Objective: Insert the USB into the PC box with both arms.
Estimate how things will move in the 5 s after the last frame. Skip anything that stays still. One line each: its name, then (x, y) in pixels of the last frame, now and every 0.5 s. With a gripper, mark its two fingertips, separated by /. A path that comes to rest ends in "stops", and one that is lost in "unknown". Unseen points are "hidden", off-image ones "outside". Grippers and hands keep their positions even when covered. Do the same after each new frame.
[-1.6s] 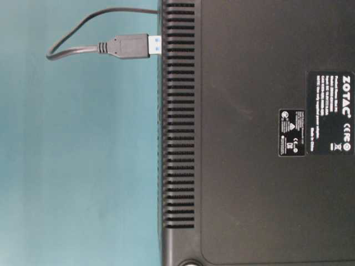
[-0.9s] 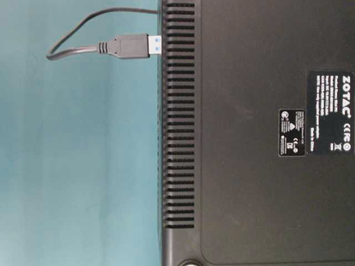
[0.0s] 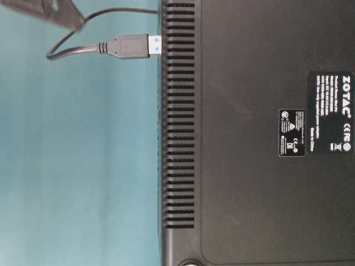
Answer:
black USB plug with cable: (131, 47) (131, 47) (131, 47) (131, 47) (131, 47) (112, 62) (107, 88) (109, 108) (126, 109) (128, 113) (128, 114)
black robot gripper: (81, 27)/(78, 28) (94, 46)/(97, 47) (107, 64)/(116, 66) (118, 52)/(118, 54) (117, 53)/(117, 55) (96, 67)/(95, 69) (93, 92)/(92, 94) (95, 111)/(94, 113) (113, 112)/(111, 114) (114, 116)/(113, 118) (114, 117)/(112, 119)

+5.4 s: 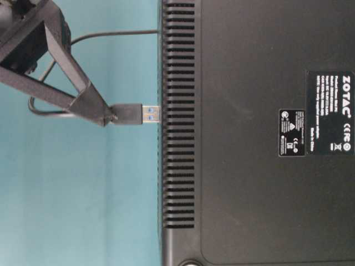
black USB plug with cable: (128, 114) (128, 122) (129, 119) (133, 117) (137, 115) (137, 117) (137, 117) (136, 114) (135, 115) stops
black robot gripper: (114, 117)/(112, 119) (114, 125)/(113, 127) (117, 122)/(115, 124) (121, 120)/(119, 121) (125, 118)/(123, 120) (126, 121)/(124, 122) (128, 122)/(125, 123) (135, 117)/(125, 116) (120, 116)/(113, 115) (114, 118)/(113, 118) (115, 118)/(114, 119)

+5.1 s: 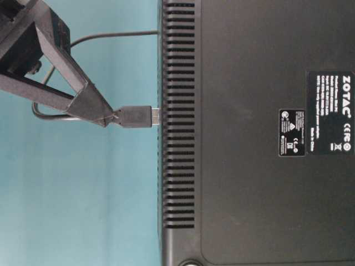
black robot gripper: (115, 117)/(114, 119) (116, 122)/(115, 123) (118, 120)/(117, 120) (120, 118)/(118, 119) (123, 119)/(121, 119) (127, 119)/(124, 119) (130, 120)/(128, 120) (131, 119)/(129, 120) (133, 117)/(130, 118) (134, 120)/(130, 120) (134, 120)/(131, 120)

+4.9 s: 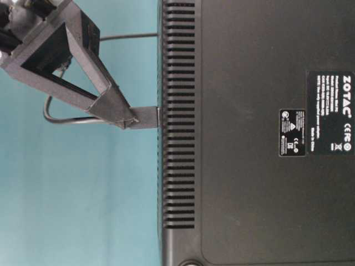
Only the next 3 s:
black robot gripper: (134, 120)/(131, 120) (135, 120)/(131, 120) (134, 115)/(129, 117) (134, 109)/(127, 113) (133, 103)/(125, 109) (88, 63)/(81, 66) (79, 33)/(73, 35)

